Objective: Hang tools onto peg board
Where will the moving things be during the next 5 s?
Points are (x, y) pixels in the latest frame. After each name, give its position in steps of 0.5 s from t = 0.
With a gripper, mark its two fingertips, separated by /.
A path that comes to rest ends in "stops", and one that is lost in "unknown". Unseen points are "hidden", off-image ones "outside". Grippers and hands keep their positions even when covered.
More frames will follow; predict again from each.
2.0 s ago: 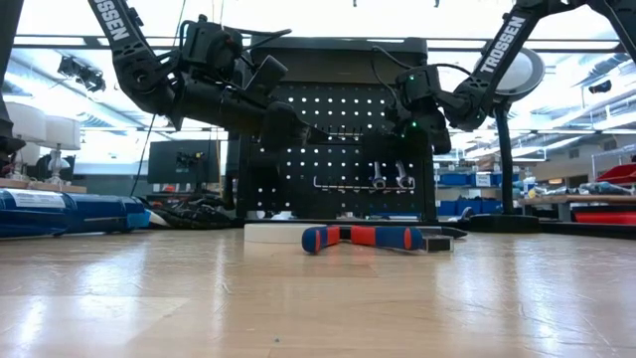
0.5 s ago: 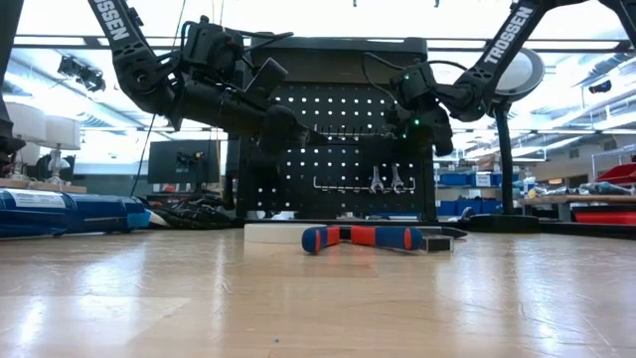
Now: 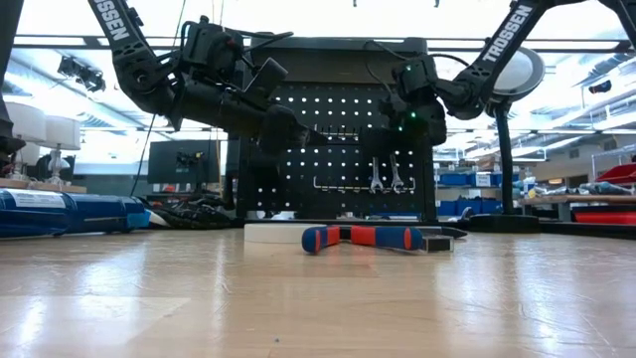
large silver wrench: (394, 163) (394, 163) (394, 163) (394, 163) (394, 163) (396, 163) (396, 161) (403, 157) (405, 171) (407, 185) (410, 198)
robot's right gripper: (381, 151)/(394, 149) (381, 148)/(394, 146) (382, 149)/(395, 147) (382, 148)/(392, 148) (385, 151)/(391, 150) (385, 150)/(390, 149) (385, 148)/(390, 147) (389, 145)/(394, 145) (388, 139)/(392, 138) (386, 142)/(391, 141) (391, 191)/(397, 191)

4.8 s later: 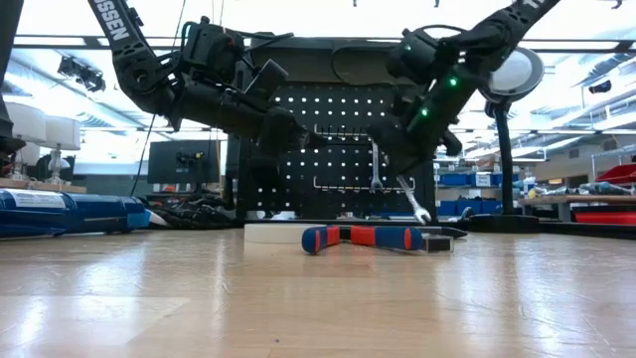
large silver wrench: (408, 193) (413, 207) (422, 218) (430, 228) (435, 235) stops
robot's right gripper: (388, 175)/(393, 175) (388, 194)/(394, 195) (385, 193)/(392, 195) (365, 170)/(377, 174) (360, 140)/(372, 138) (356, 146)/(371, 142) (362, 148)/(381, 147) (360, 145)/(379, 144) (365, 147)/(383, 147) stops

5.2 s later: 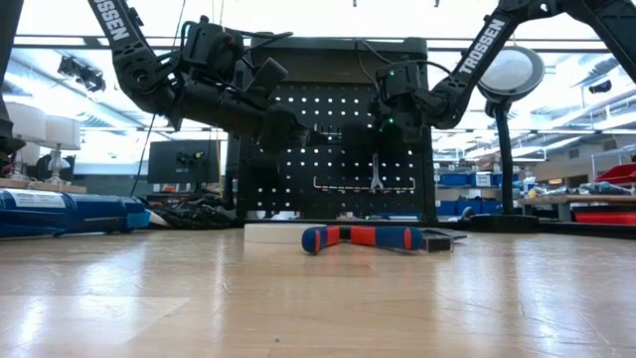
robot's right gripper: (370, 149)/(378, 150) (371, 150)/(375, 150) (372, 150)/(376, 150) (373, 150)/(377, 150) (374, 149)/(378, 148) (372, 149)/(376, 148) (371, 151)/(376, 150) (367, 165)/(380, 163) (362, 157)/(376, 158) (358, 141)/(372, 141) (344, 122)/(359, 121)

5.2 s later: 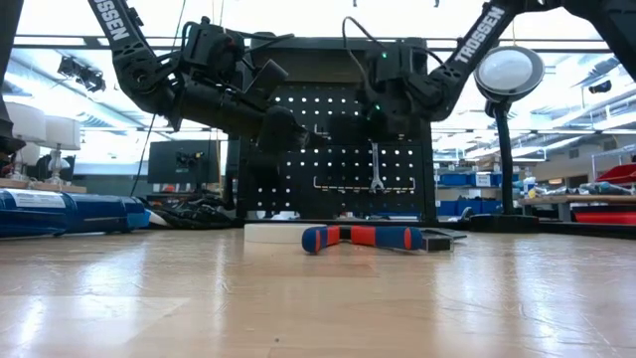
robot's right gripper: (356, 136)/(371, 135) (366, 148)/(381, 148) (367, 153)/(382, 153) (366, 151)/(380, 152) (365, 152)/(380, 152) (366, 153)/(379, 153) (370, 154)/(375, 153) (371, 155)/(375, 154) (370, 154)/(375, 153) (370, 149)/(375, 148) (377, 150)/(382, 148)

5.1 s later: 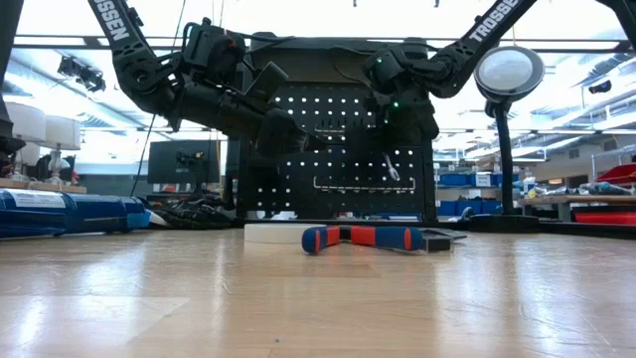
small silver wrench: (386, 157) (386, 151) (387, 149) (387, 148) (392, 159) (407, 188) (421, 216) (429, 234) stops
wire hook rack: (362, 128) (362, 128) (362, 127) (362, 126) (362, 134) (362, 154) (362, 173) (362, 185) stops
robot's left gripper: (320, 141)/(324, 145) (320, 140)/(324, 145) (320, 141)/(324, 145) (320, 141)/(324, 145) (319, 141)/(324, 145) (319, 142)/(323, 146) (315, 149)/(319, 155) (314, 148)/(320, 153) (311, 150)/(318, 153) (316, 156)/(322, 155) (321, 161)/(326, 161)
robot's right gripper: (378, 153)/(383, 152) (379, 146)/(384, 145) (379, 140)/(383, 139) (380, 145)/(384, 144) (380, 144)/(384, 142) (388, 158)/(392, 157) (408, 189)/(412, 187) (421, 173)/(424, 170) (382, 95)/(384, 95) outside (375, 21)/(381, 22)

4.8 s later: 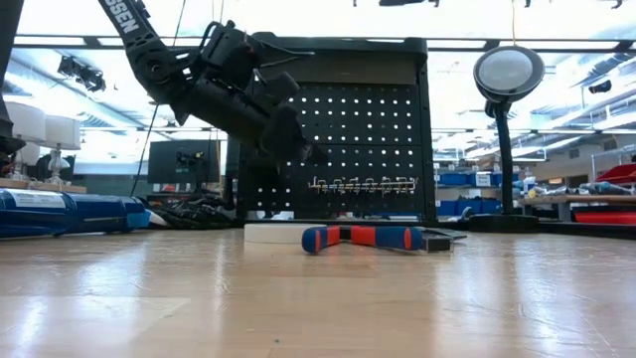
safety glasses: hidden hidden hidden hidden hidden hidden hidden hidden (376, 12) (368, 22) (378, 112)
robot's left gripper: (321, 160)/(327, 160) (321, 162)/(326, 162) (325, 153)/(330, 153) (325, 155)/(330, 153) (325, 154)/(330, 153) (323, 157)/(329, 156) (324, 157)/(329, 156) (324, 157)/(329, 156) (323, 157)/(329, 156) (272, 106)/(282, 107) (260, 103)/(269, 103)
robot's right gripper: (378, 3)/(383, 4) (380, 36)/(386, 37) (388, 38)/(394, 41) (389, 50)/(394, 53) (378, 48)/(382, 51) (375, 58)/(380, 61) (377, 61)/(378, 61) (377, 45)/(377, 45) (367, 11)/(367, 11) (359, 19)/(359, 19) (377, 97)/(377, 97)

